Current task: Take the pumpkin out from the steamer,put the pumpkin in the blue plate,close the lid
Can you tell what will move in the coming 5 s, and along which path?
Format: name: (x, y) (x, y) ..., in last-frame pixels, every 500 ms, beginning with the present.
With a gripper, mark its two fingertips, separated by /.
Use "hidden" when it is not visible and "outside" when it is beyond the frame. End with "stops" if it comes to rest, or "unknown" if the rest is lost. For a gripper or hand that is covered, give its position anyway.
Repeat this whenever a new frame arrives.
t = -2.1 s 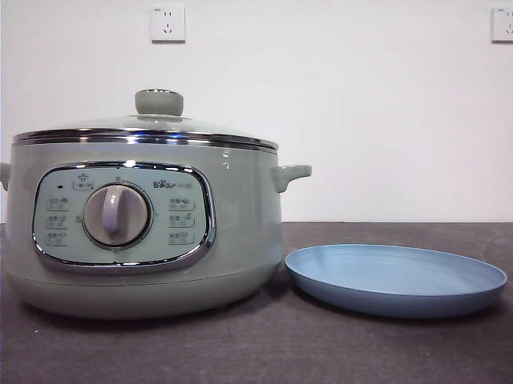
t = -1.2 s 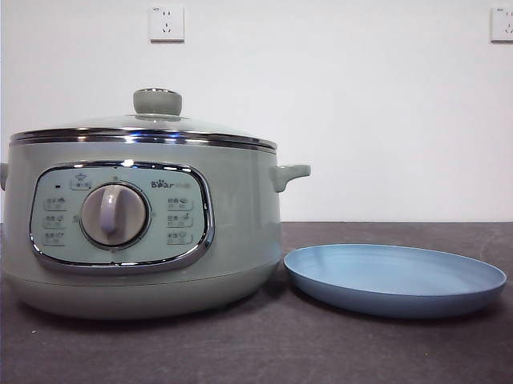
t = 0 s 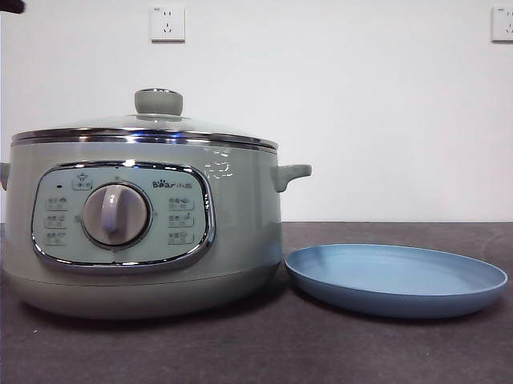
glass lid with knob: (146, 128) (146, 128) (146, 128) (146, 128) (146, 128) (146, 126) (137, 97) hidden hidden hidden hidden
left gripper: (23, 9)/(68, 0) (55, 19)/(104, 0) (100, 41)/(151, 9) (134, 99)/(187, 78) (136, 114)/(190, 105) (142, 111)/(180, 109) (131, 78)/(171, 77) outside outside outside outside
right gripper: outside (477, 0)/(500, 25) (476, 0)/(500, 30) (477, 0)/(501, 33) (479, 0)/(503, 34) (478, 0)/(502, 35) (470, 0)/(495, 35) (374, 0)/(413, 51) (223, 32)/(283, 82) (138, 127)/(209, 151) (127, 167)/(199, 169)

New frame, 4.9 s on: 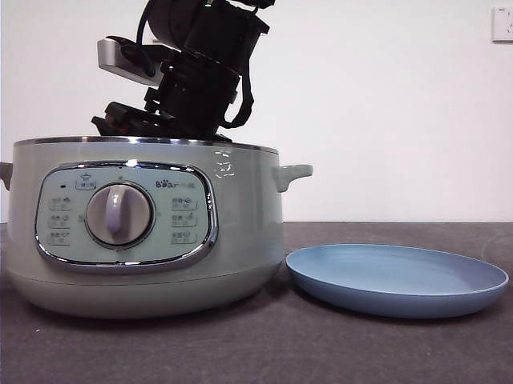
glass lid with knob: hidden hidden hidden hidden hidden hidden hidden hidden (92, 22) (136, 55) (139, 115)
small orange pumpkin: hidden (258, 78) (442, 63) (411, 175) (397, 251) (404, 259) stops
left gripper: outside outside outside outside outside outside outside outside outside (138, 26)/(177, 26) (137, 92)/(177, 93)
right gripper: (112, 214)/(186, 216) (219, 74)/(293, 74) (398, 56)/(480, 53) (369, 170)/(449, 169) (354, 251)/(430, 244) (355, 266)/(439, 256) (353, 164)/(430, 171) (368, 90)/(445, 105) (383, 41)/(461, 64) (422, 2)/(496, 4) outside

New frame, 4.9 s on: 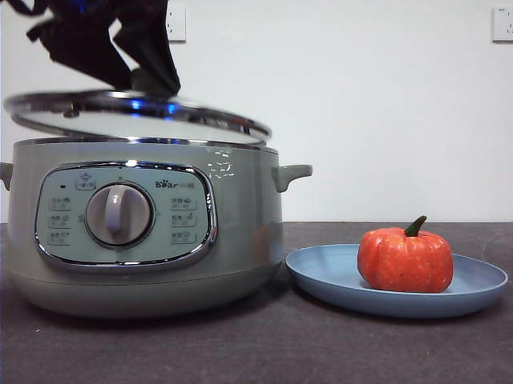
glass lid with knob: (138, 114) (149, 122) (151, 127) stops
left gripper: (136, 90)/(176, 92) (144, 104)/(184, 101) (147, 113)/(185, 109) (143, 113)/(183, 110) (136, 113)/(185, 106) (111, 65)/(170, 56) outside outside outside outside outside

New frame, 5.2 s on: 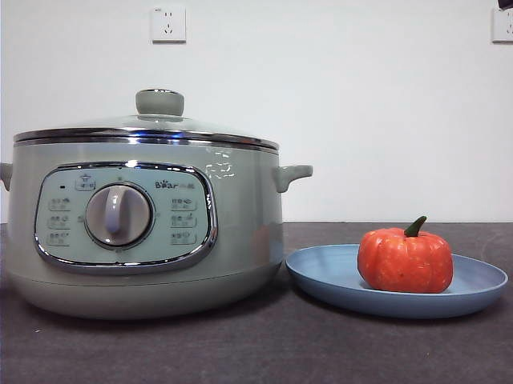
right gripper: (457, 0)/(500, 7) (465, 0)/(504, 19) (471, 0)/(507, 29) (473, 0)/(509, 30) (473, 0)/(509, 31) (473, 0)/(509, 31) outside outside outside outside outside

